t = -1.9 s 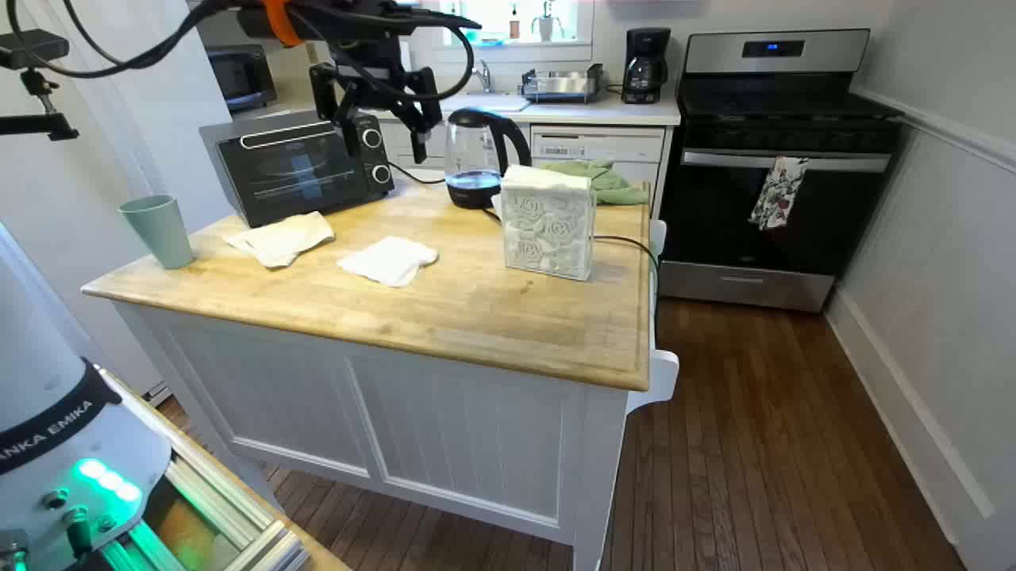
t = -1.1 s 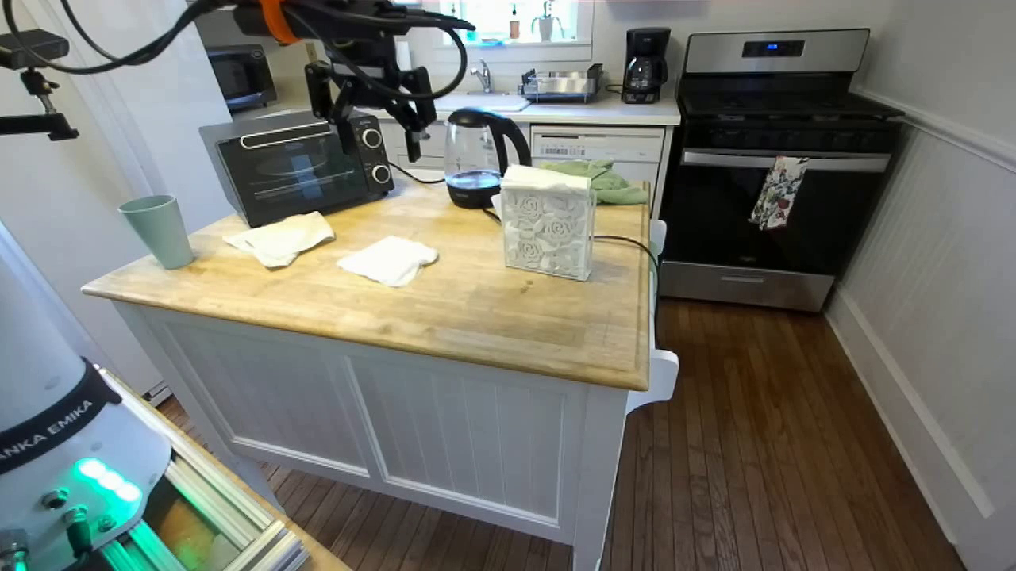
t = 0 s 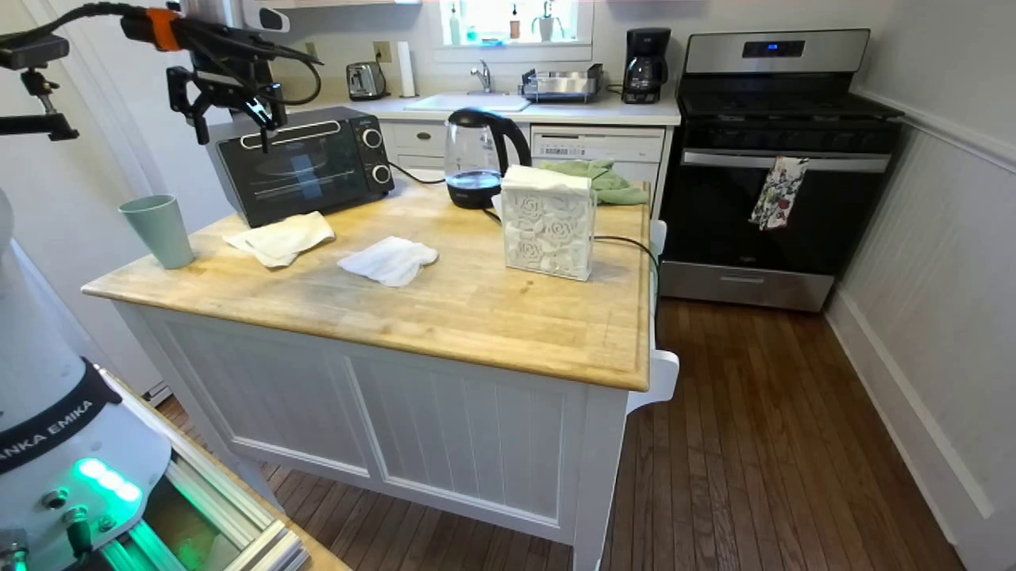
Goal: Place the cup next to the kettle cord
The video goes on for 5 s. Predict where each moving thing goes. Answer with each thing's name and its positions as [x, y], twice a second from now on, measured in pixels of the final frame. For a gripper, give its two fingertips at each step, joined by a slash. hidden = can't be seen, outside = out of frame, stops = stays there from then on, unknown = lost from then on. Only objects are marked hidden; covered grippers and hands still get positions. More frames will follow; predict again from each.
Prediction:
gripper: [269, 152]/[210, 144] [275, 161]/[218, 157] [259, 165]/[202, 159] [224, 182]/[167, 171] [205, 193]/[148, 177] [204, 221]/[149, 204] [204, 220]/[150, 203] [207, 218]/[160, 200] [206, 219]/[163, 202] [195, 226]/[180, 219] [198, 234]/[196, 233]

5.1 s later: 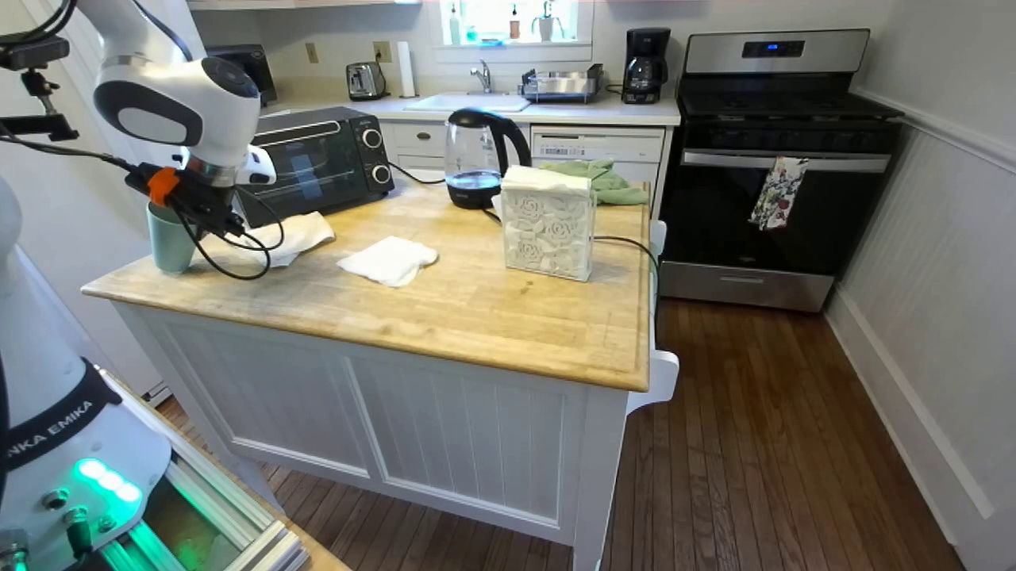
light teal cup: [172, 236] [212, 244] [260, 244] [263, 222] [284, 215] [360, 189] [424, 185] [459, 192] [476, 198] [494, 205] [502, 208]
gripper: [201, 237]/[198, 236] [237, 247]/[235, 246] [284, 247]/[283, 246] [284, 225]/[283, 223] [293, 222]/[292, 220] [377, 180]/[376, 179] [433, 184]/[433, 183] [464, 187]/[464, 186] [481, 196]/[482, 195] [491, 202]/[492, 201] [495, 204]/[497, 202]

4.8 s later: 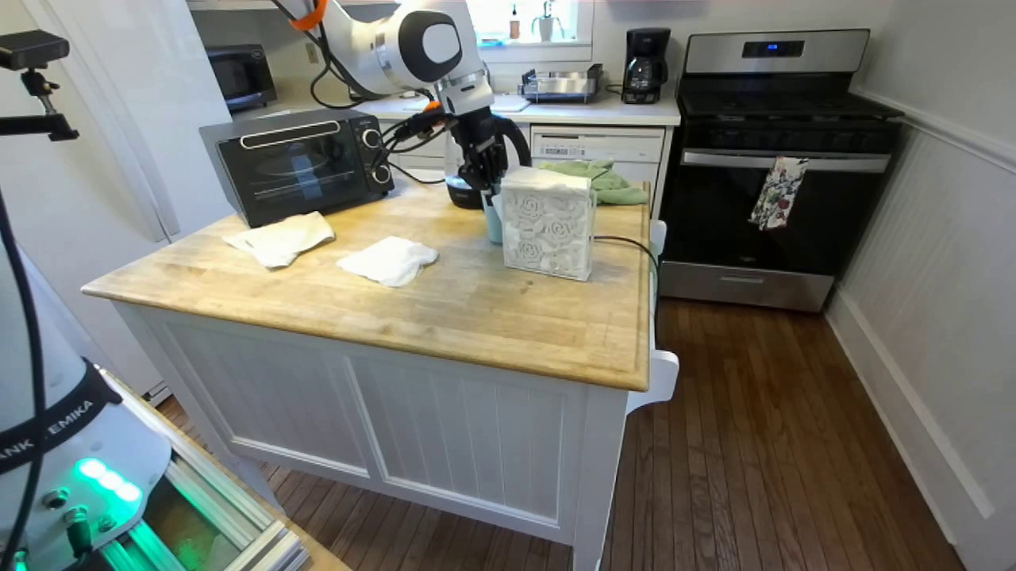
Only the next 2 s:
gripper: [495, 203]/[496, 202] [491, 204]/[500, 195] [478, 178]/[495, 156] [438, 155]/[444, 133] [401, 132]/[389, 118]

